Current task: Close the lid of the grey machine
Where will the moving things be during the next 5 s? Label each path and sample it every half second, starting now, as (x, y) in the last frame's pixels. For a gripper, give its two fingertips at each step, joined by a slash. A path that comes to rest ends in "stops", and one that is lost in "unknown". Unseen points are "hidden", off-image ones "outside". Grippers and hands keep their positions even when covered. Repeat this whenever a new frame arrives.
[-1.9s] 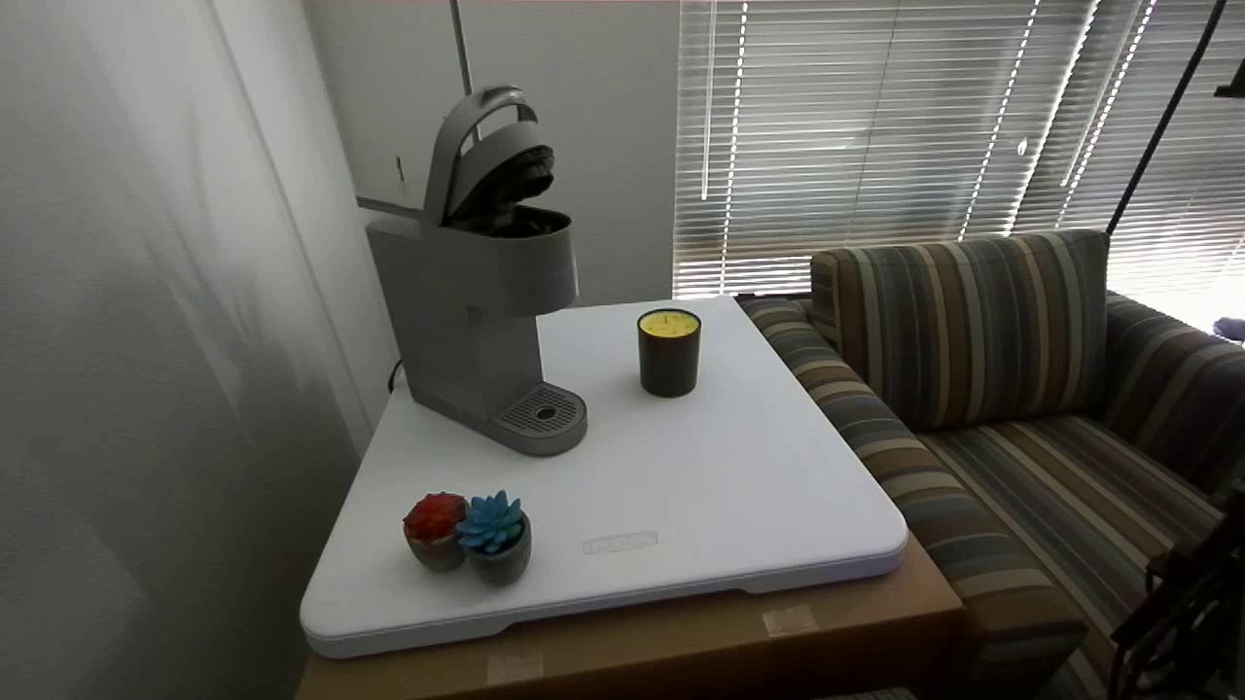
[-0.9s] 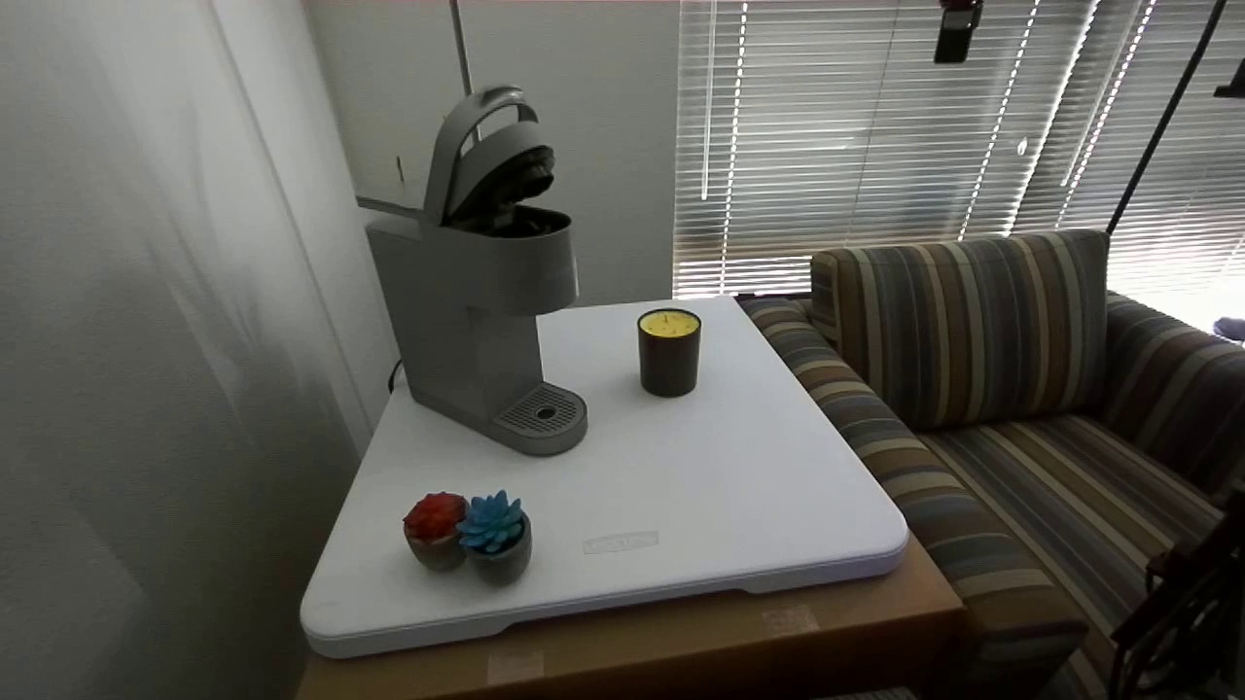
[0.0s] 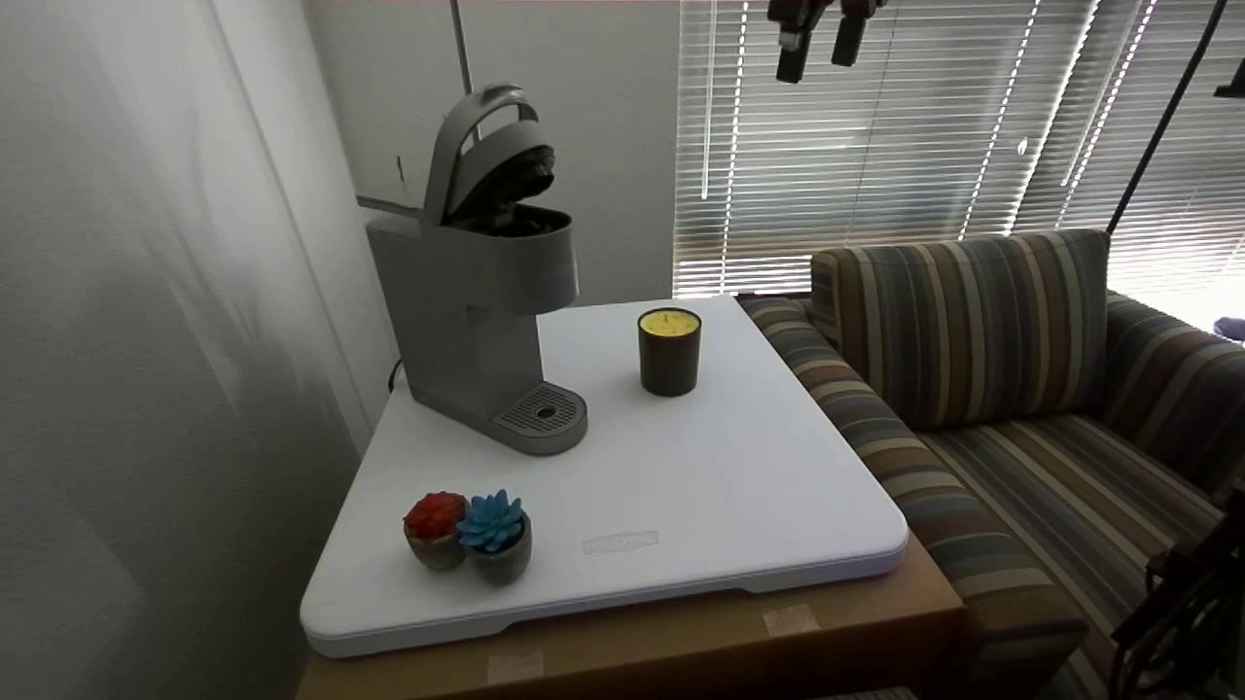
gripper: (837, 65)/(789, 82) (829, 65)/(764, 77) (784, 52)/(697, 59) (783, 44)/(689, 48) (687, 72)/(602, 64) (621, 55)/(543, 39) (550, 60)/(485, 44) (491, 76)/(468, 71) (502, 90)/(501, 89) (534, 106)/(533, 106) (550, 127)/(549, 127)

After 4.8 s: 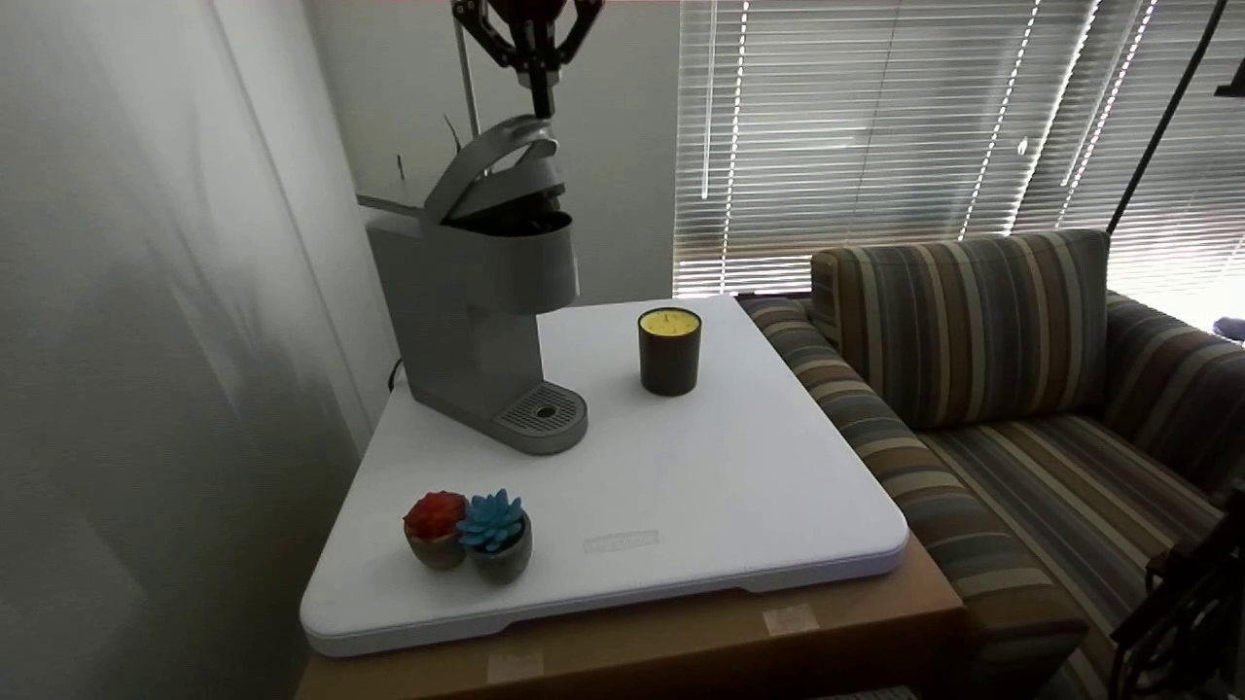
grey coffee machine lid: (498, 179) (500, 188) (501, 197) (502, 200) (502, 198) (502, 200) stops
gripper: (544, 117)/(543, 117) (557, 140)/(556, 140) (567, 159)/(566, 159) (570, 162)/(569, 162) (582, 135)/(581, 135) (566, 119)/(565, 119) (545, 130)/(544, 130) (547, 170)/(547, 170) (549, 175)/(549, 175) (569, 213)/(568, 213) (569, 212)/(569, 212)

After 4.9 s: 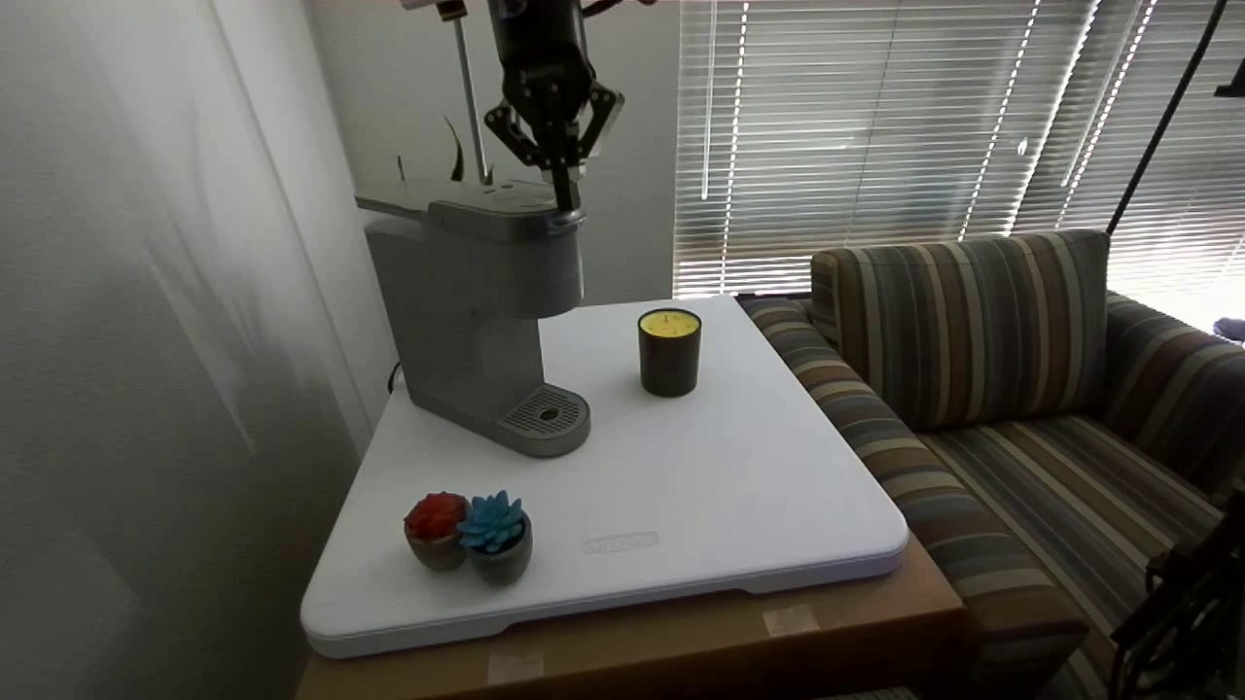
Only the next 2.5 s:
gripper: (569, 213)/(568, 213) (579, 203)/(578, 203) (581, 143)/(580, 143) (582, 84)/(581, 85) (600, 66)/(561, 72) (594, 54)/(538, 57)

